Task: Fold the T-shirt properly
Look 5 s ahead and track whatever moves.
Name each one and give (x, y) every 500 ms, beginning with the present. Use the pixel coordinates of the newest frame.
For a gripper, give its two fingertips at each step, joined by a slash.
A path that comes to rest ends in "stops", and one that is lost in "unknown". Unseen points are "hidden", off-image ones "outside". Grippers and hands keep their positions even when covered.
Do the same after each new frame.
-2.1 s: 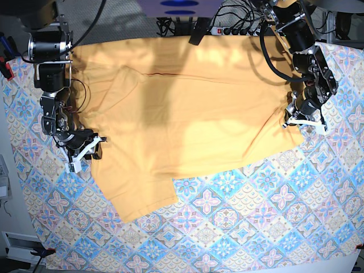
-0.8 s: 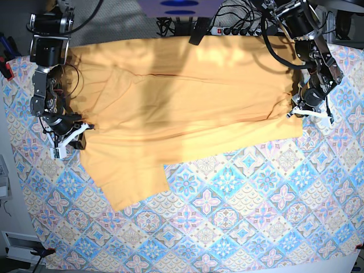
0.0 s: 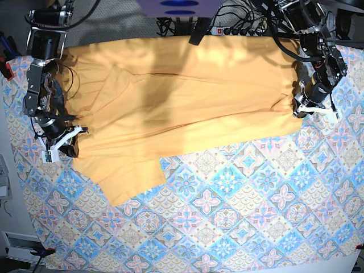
yellow T-shirt: (175, 104) (172, 97) (170, 92) (169, 89) (169, 88) stops
robot's left gripper: (292, 111)/(292, 112) (298, 111)/(297, 111) (301, 102)/(300, 103) (304, 94)/(304, 95) (299, 82)/(298, 82) (297, 77)/(297, 77) (293, 69)/(292, 70) (296, 69)/(289, 72) stops
robot's right gripper: (76, 148)/(76, 148) (76, 139)/(75, 139) (68, 125)/(67, 125) (68, 117)/(67, 118) (68, 111)/(67, 111) (69, 111)/(68, 111) (69, 109)/(68, 109) (70, 105)/(67, 105) (71, 108)/(64, 109) (96, 146)/(88, 147) (98, 148)/(89, 148)

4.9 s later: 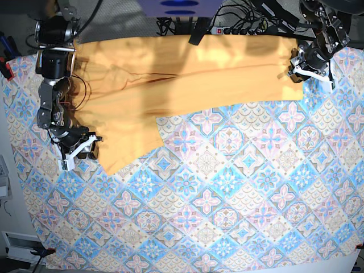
yellow T-shirt: (168, 86) (168, 86) (167, 84) (168, 78) (171, 75) (171, 74) (171, 74) (171, 74) (171, 74) (170, 74) (167, 74)
robot's left gripper: (296, 71)/(289, 75) (295, 71)/(288, 74) (296, 71)/(289, 75) (296, 75)/(289, 79) (296, 75)/(289, 78) (296, 75)/(289, 79) (297, 75)/(289, 79) (303, 76)/(293, 82) (299, 77)/(289, 84) (287, 72)/(277, 78) (275, 71)/(274, 72)
robot's right gripper: (98, 151)/(88, 150) (96, 141)/(90, 142) (85, 140)/(85, 140) (64, 115)/(64, 115) (64, 96)/(63, 96) (60, 86)/(60, 86) (75, 81)/(67, 83) (111, 86)/(104, 91) (127, 81)/(120, 86) (127, 81)/(120, 86) (127, 84)/(120, 89)

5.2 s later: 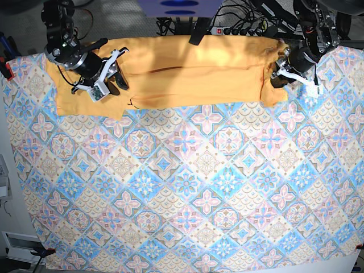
yellow T-shirt: (165, 74) (156, 76) (147, 76) (142, 76) stops
robot's left gripper: (270, 80)/(269, 80) (251, 96)/(250, 96) (210, 94)/(209, 94) (199, 99)/(198, 99) (193, 95)/(192, 95) (190, 94)/(187, 94) (192, 91)/(186, 89) (216, 75)/(210, 72) (204, 58)/(199, 54) (206, 56)/(200, 53) (182, 57)/(181, 57)
robot's right gripper: (126, 82)/(119, 87) (115, 78)/(108, 83) (116, 78)/(108, 82) (116, 79)/(108, 83) (116, 80)/(108, 84) (116, 80)/(108, 84) (116, 83)/(108, 88) stops

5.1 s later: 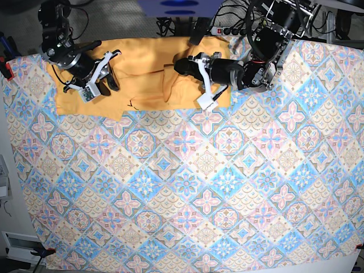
robot's left gripper: (179, 60)/(179, 60) (201, 52)/(197, 49) (211, 42)/(204, 39) (206, 43)/(199, 40) (214, 48)/(207, 45) (201, 49)/(194, 45) (195, 61)/(195, 61) (173, 61)/(172, 60) (185, 61)/(182, 58) (206, 63)/(196, 57) (223, 60)/(211, 56)

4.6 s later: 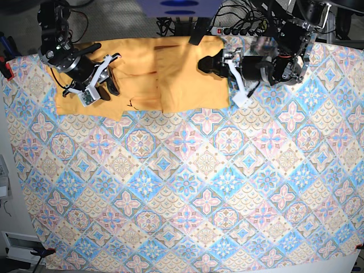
yellow T-shirt: (138, 76) (138, 76) (138, 76) (138, 76) (138, 76) (144, 77) (157, 80) (167, 82) stops
robot's left gripper: (213, 64)/(201, 58) (222, 60)/(210, 58) (219, 57)/(207, 55) (234, 58)/(221, 54) (222, 62)/(208, 60) (205, 59)/(204, 58) (228, 68)/(227, 68) (232, 68)/(231, 68) stops
robot's right gripper: (116, 88)/(109, 92) (116, 88)/(109, 93) (116, 88)/(109, 93) (116, 94)/(109, 99) (116, 94)/(109, 99) (109, 96)/(102, 101) (73, 88)/(63, 90) (78, 90)/(67, 91) (81, 87)/(68, 87) (90, 80)/(77, 80) (89, 92)/(76, 94)

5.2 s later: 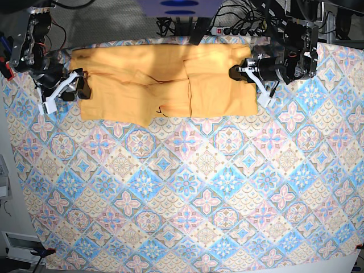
yellow T-shirt: (167, 82) (166, 82) (167, 83) (168, 83) (166, 85) (166, 85) (164, 85) (163, 96) (166, 105) (175, 105) (183, 104)
robot's left gripper: (232, 68)/(231, 68) (232, 69)/(231, 68) (230, 69)/(229, 68) (230, 69)/(229, 68) (230, 69)/(229, 68) (230, 69)/(229, 68) (227, 69)/(226, 69) (218, 69)/(217, 69) (203, 81)/(202, 81) (201, 83)/(199, 83) (200, 85)/(199, 85)
robot's right gripper: (90, 90)/(76, 92) (93, 81)/(81, 80) (100, 77)/(92, 77) (105, 75)/(103, 75) (89, 84)/(78, 85) (93, 81)/(81, 82) (95, 79)/(92, 79) (94, 103)/(92, 103) (121, 115)/(119, 117) (159, 107)/(157, 109) (184, 97)/(183, 99)

